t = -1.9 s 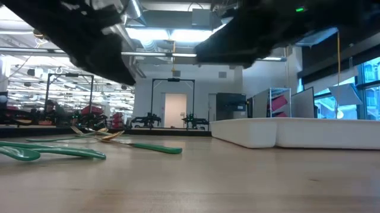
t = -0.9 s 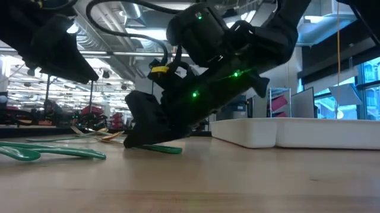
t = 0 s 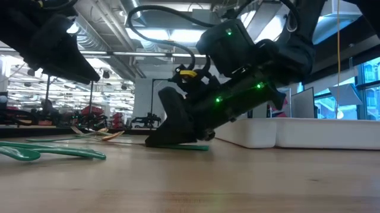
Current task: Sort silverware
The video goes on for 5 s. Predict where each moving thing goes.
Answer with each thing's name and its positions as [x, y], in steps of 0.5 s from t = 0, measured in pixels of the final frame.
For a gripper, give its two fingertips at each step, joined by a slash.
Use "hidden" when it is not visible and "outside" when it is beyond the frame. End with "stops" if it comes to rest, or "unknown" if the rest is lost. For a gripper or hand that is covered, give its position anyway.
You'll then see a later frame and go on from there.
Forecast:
gold knife with green handle: [148, 146] [135, 146] [134, 146] [136, 146] [137, 146] [132, 147] [125, 147] [124, 147] [128, 147] [125, 147] [112, 147]
left gripper: [87, 83]/[99, 79] [89, 118]/[98, 112] [97, 146]/[106, 136] [98, 146]/[106, 139] [99, 146]/[106, 141] [102, 111]/[107, 107] [93, 122]/[102, 116] [85, 142]/[96, 135] [87, 146]/[94, 141] [89, 124]/[94, 120] [78, 128]/[90, 124]
right gripper: [147, 146]/[146, 141] [139, 144]/[138, 140] [138, 144]/[137, 140] [139, 146]/[137, 142] [139, 149]/[136, 145] [142, 149]/[140, 145] [139, 147]/[137, 142] [143, 147]/[141, 142] [161, 151]/[159, 147] [164, 151]/[161, 146] [150, 147]/[148, 143]

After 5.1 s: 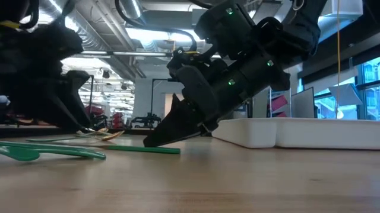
gold knife with green handle: [109, 147] [109, 147] [111, 148] [112, 148] [112, 148] [114, 148] [116, 148] [119, 149] [122, 149] stops
left gripper: [75, 131]/[89, 126] [68, 141]/[81, 137] [64, 146]/[79, 140] [56, 146]/[77, 135] [52, 145]/[73, 130] [57, 144]/[76, 129] [69, 145]/[87, 130] [82, 145]/[99, 131] [94, 144]/[100, 139] [115, 136]/[121, 131] [109, 127]/[115, 122]
right gripper: [147, 147]/[144, 142] [146, 147]/[144, 142] [148, 147]/[146, 142] [150, 147]/[148, 143] [150, 148]/[147, 143] [148, 148]/[145, 143] [145, 148]/[142, 143] [141, 149]/[139, 143] [141, 149]/[139, 144] [141, 149]/[138, 144] [148, 123]/[145, 118]

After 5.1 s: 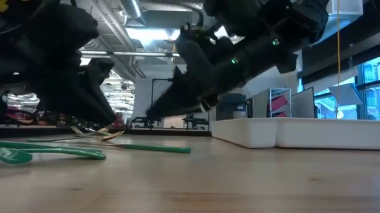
left gripper: [107, 125]/[114, 121] [109, 126]/[113, 122] [107, 128]/[112, 125] [104, 147]/[116, 135] [107, 148]/[116, 139] [109, 148]/[117, 143] [120, 147]/[125, 142] [123, 119]/[126, 117] [93, 118]/[100, 113] [59, 145]/[74, 137] [56, 145]/[75, 133]
right gripper: [149, 118]/[147, 113] [122, 139]/[119, 135] [129, 149]/[127, 145] [135, 149]/[133, 144] [133, 147]/[130, 142] [130, 146]/[128, 141] [142, 137]/[140, 133] [153, 150]/[150, 146] [145, 146]/[143, 141] [150, 145]/[147, 141] [151, 146]/[148, 141]

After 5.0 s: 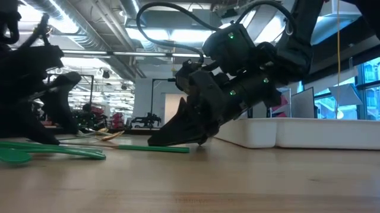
gold knife with green handle: [118, 147] [135, 150] [137, 150] [138, 150] [138, 151] [138, 151] [138, 151] [140, 152] [141, 152] [143, 152] [148, 151]
left gripper: [56, 145]/[75, 133] [54, 144]/[74, 131] [58, 145]/[78, 133] [86, 136]/[101, 126] [128, 123]/[135, 114] [126, 108]/[142, 99] [66, 148]/[78, 141] [73, 148]/[86, 140] [81, 149]/[94, 138] [88, 149]/[101, 139] [96, 150]/[102, 147]
right gripper: [151, 146]/[148, 141] [169, 148]/[166, 143] [190, 140]/[185, 134] [181, 142]/[178, 136] [186, 157]/[183, 151] [169, 121]/[156, 115] [113, 156]/[110, 150] [123, 153]/[120, 148] [132, 151]/[130, 145] [141, 149]/[139, 142] [148, 149]/[145, 142]

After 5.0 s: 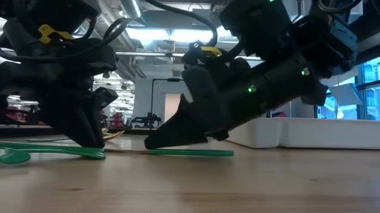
gold knife with green handle: [148, 151] [154, 151] [157, 151] [162, 150] [170, 148] [169, 149] [169, 150] [167, 149] [162, 149] [157, 148] [155, 146]
left gripper: [96, 150]/[102, 147] [100, 150]/[105, 146] [102, 150]/[107, 146] [103, 142]/[110, 138] [105, 124]/[116, 117] [113, 139]/[125, 135] [119, 148]/[130, 146] [116, 148]/[126, 146] [110, 148]/[120, 146] [106, 148]/[115, 146] [104, 146]/[111, 141]
right gripper: [148, 149]/[145, 142] [182, 154]/[178, 148] [209, 158]/[205, 152] [219, 156]/[215, 150] [218, 151]/[216, 145] [220, 151]/[217, 145] [222, 152]/[219, 146] [221, 152]/[218, 145] [216, 153]/[213, 146] [190, 154]/[187, 148] [156, 145]/[152, 140]

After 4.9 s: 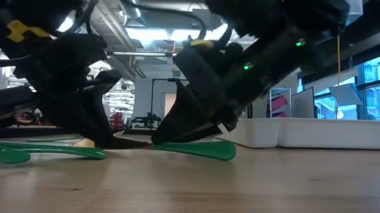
gold knife with green handle: [154, 147] [158, 145] [173, 127] [236, 39] [277, 36] [283, 85] [277, 114] [278, 123] hidden hidden hidden
left gripper: [104, 148]/[111, 143] [104, 138]/[109, 134] [101, 134]/[110, 129] [100, 121]/[106, 116] [100, 115]/[105, 111] [100, 115]/[105, 110] [100, 115]/[105, 110] [100, 115]/[105, 110] [100, 115]/[105, 110] [104, 108]/[109, 103] [107, 101]/[112, 97]
right gripper: [156, 144]/[152, 139] [154, 152]/[151, 146] [174, 136]/[169, 130] [242, 46]/[238, 41] [279, 41]/[276, 37] [280, 90]/[277, 87] [275, 119]/[271, 117] [277, 126]/[273, 124] [281, 127]/[270, 125] outside outside

